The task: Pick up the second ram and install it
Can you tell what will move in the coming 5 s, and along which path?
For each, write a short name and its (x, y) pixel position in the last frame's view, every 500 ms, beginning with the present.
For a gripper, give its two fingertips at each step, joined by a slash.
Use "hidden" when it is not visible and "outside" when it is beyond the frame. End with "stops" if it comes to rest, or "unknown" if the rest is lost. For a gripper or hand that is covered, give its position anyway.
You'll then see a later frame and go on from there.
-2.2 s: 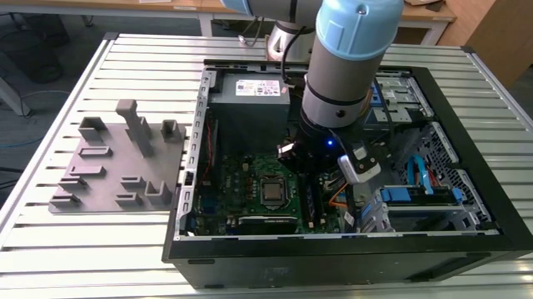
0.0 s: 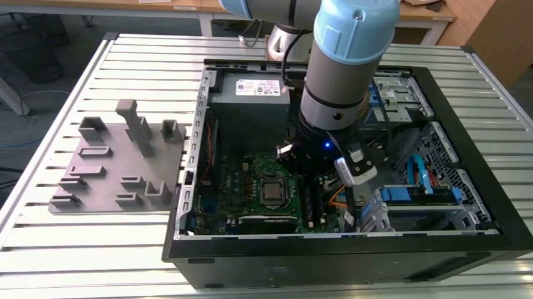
gripper: (308, 182)/(306, 182) (310, 182)/(304, 182) (311, 179)/(305, 179) (313, 172)/(307, 172) (312, 168)/(311, 168) (312, 168)/(311, 168) (312, 168)/(311, 168) (312, 168)/(311, 168) (309, 164)/(309, 164) (307, 161)/(307, 161) (306, 160)/(306, 160)

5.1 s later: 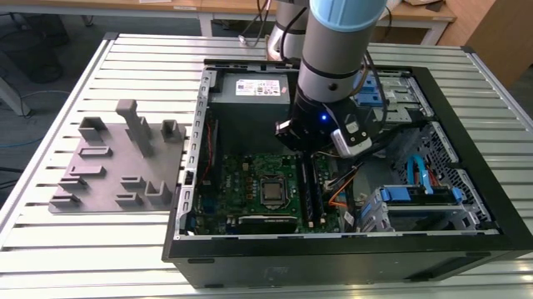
gripper: (306, 160)/(305, 160) (305, 163)/(305, 163) (305, 161)/(305, 161) (306, 164)/(306, 164) (307, 172)/(307, 172) (308, 180)/(308, 180) (309, 187)/(309, 187) stops

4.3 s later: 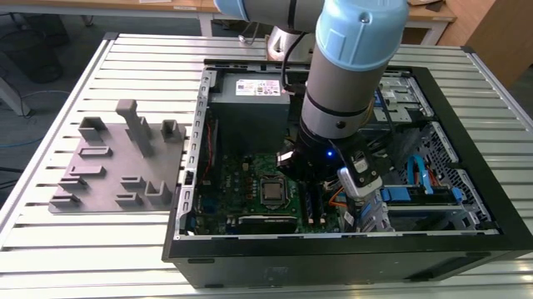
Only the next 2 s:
gripper: (308, 190)/(308, 190) (309, 188)/(309, 188) (310, 185)/(310, 185) (311, 180)/(311, 180) (312, 176)/(312, 176)

